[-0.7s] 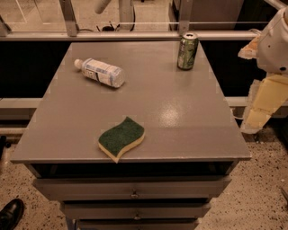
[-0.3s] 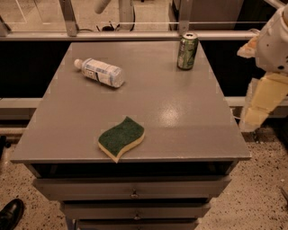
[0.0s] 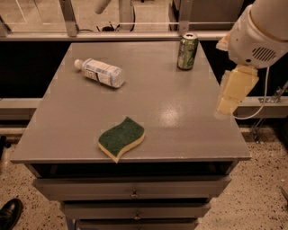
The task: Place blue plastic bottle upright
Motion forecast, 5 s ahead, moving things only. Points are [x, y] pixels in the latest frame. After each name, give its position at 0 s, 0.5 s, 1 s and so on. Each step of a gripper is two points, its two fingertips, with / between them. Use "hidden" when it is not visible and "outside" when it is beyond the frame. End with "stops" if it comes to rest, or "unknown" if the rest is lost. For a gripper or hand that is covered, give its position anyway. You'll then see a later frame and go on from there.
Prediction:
clear plastic bottle with white label: [101, 73] [101, 73] [101, 73] [101, 73] [101, 73] [101, 73] [101, 73] [100, 72] [99, 71] [98, 61] [97, 52]
robot gripper with yellow fingers: [222, 116]/[217, 47] [170, 92]/[176, 46] [136, 79]/[147, 45] [112, 78]/[124, 46] [95, 79]/[108, 49] [83, 83]/[98, 52] [81, 85]/[97, 56] [82, 84]/[97, 59] [85, 79]/[94, 62] [84, 69]/[93, 52] [82, 59]/[92, 42]

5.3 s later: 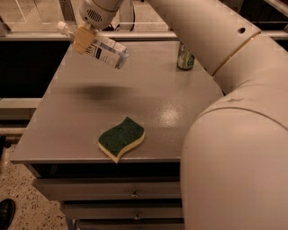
clear plastic bottle with white label: [95, 46] [103, 44] [118, 42] [117, 47] [115, 53] [118, 60] [119, 65] [122, 65] [125, 65] stops
robot gripper with yellow fingers: [78, 53]/[90, 36] [85, 49]/[95, 30] [101, 46]/[107, 23] [102, 51]/[106, 28] [100, 54]/[105, 33] [104, 61]/[108, 40] [107, 64]/[112, 44] [111, 65]/[117, 45] [115, 66]/[121, 46] [121, 78]/[132, 46] [128, 91]/[143, 47]

